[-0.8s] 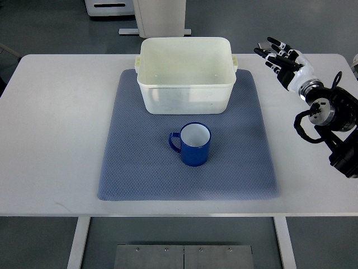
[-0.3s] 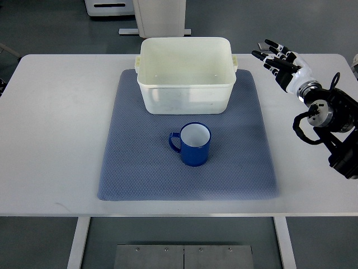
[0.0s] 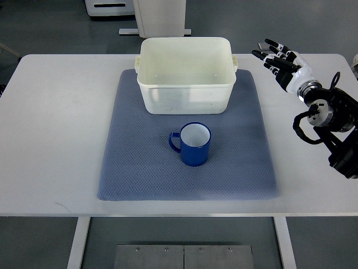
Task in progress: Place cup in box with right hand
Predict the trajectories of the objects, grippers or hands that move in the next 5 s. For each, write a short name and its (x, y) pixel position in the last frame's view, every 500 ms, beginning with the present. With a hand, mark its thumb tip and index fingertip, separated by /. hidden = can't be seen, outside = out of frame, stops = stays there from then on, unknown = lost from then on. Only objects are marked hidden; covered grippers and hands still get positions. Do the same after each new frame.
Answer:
right robot hand: (252, 52)/(265, 40) (251, 49)/(264, 36) (249, 46)/(262, 34) (243, 44)/(255, 30) (213, 51)/(220, 25) (200, 95)/(190, 56) (195, 120)/(181, 78) (196, 132)/(184, 94) (197, 144)/(187, 110) (195, 153)/(187, 119) (191, 157)/(183, 125)

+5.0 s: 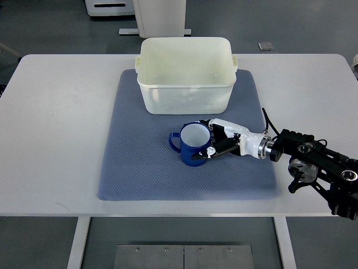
blue mug: (193, 144) (189, 138) (202, 116) (214, 76) (225, 36) (226, 44) (223, 46) (221, 45) (218, 43) (187, 77) (171, 90)
cream plastic box: (186, 76) (186, 76) (186, 76) (186, 76) (186, 76) (194, 71) (193, 72) (191, 73) (188, 74) stops
right robot hand: (191, 157)/(183, 125) (185, 145)/(182, 120) (200, 125)/(200, 98) (208, 81)/(212, 58) (217, 38)/(223, 19) (214, 45)/(223, 27) (211, 47)/(220, 29) (208, 47)/(217, 28) (206, 46)/(214, 27) (205, 48)/(214, 25) (243, 25)/(253, 4)

